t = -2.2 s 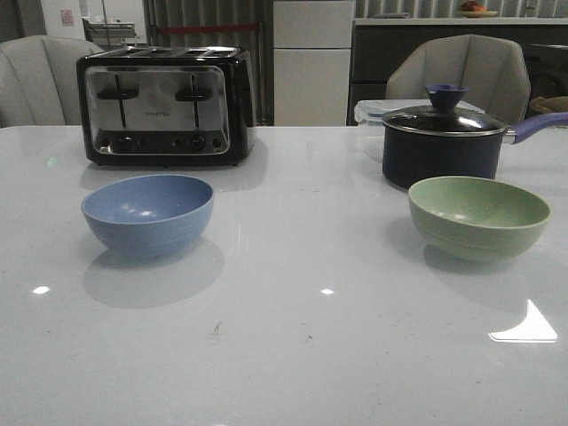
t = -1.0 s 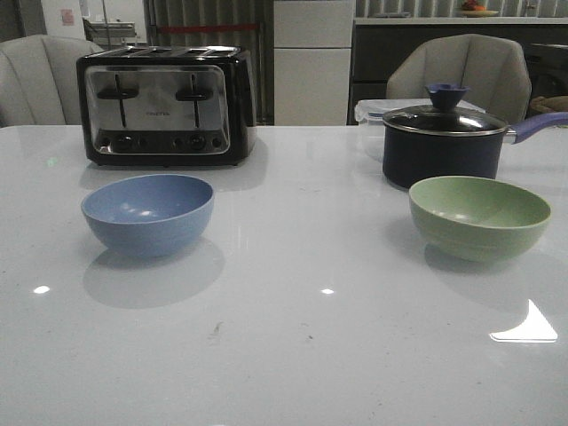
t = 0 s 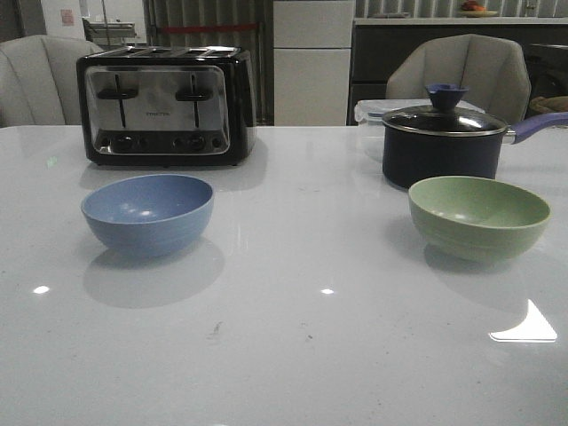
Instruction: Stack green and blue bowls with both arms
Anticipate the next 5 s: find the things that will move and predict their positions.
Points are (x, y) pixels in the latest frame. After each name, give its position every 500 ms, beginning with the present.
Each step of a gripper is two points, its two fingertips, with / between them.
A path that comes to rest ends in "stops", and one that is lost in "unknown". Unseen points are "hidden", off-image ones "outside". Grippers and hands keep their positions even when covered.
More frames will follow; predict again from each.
green bowl: (479, 218) (479, 218) (480, 218) (482, 219) (484, 219) (447, 194) (342, 225) (283, 266) (282, 271) (280, 276) (280, 278)
robot's right gripper: outside outside outside (528, 189)/outside (517, 226)/(557, 231) (514, 205)/(533, 207) (362, 204)/(378, 203) (322, 262)/(343, 257) (326, 187)/(361, 182) (486, 60)/(521, 57) outside

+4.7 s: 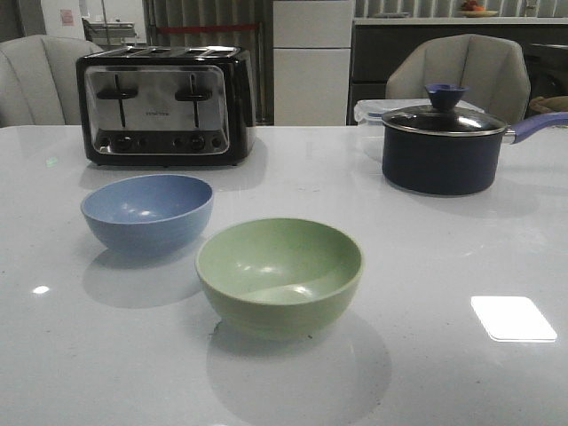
blue bowl: (147, 216) (147, 216) (147, 216) (147, 216) (145, 214) (159, 137) (211, 117) (261, 161) (272, 217) (280, 253) (280, 253)
robot's left gripper: outside outside outside/(30, 150) (72, 206)/(117, 209) (94, 213)/(106, 214) (82, 127)/(93, 127) (189, 98)/(200, 99) (204, 117)/(216, 118) (221, 212)/(232, 215) (220, 226)/(253, 231) (144, 51)/(189, 52)

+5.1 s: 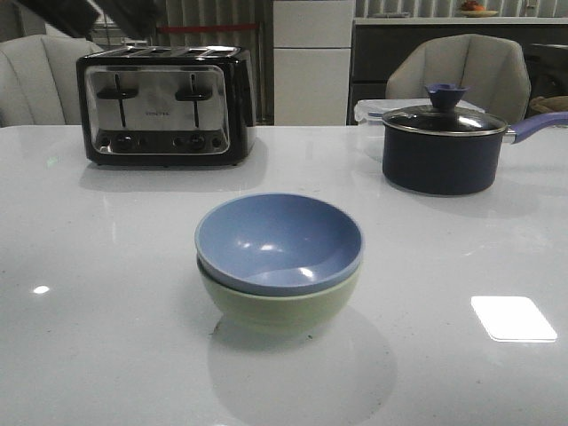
robot's left gripper: (96, 36)/(143, 37) outside outside outside outside outside outside outside stops

